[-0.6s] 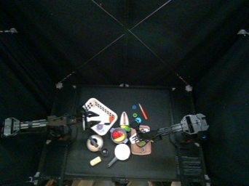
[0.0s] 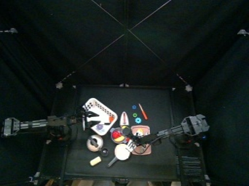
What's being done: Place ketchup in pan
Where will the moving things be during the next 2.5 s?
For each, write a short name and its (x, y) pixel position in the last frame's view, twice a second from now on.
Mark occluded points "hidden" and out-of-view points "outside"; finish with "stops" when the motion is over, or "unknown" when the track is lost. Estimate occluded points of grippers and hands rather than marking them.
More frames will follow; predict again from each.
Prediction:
red ketchup bottle: (129, 141) (123, 148) (121, 153) stops
robot's right gripper: (130, 142) (125, 149) (124, 150) stops

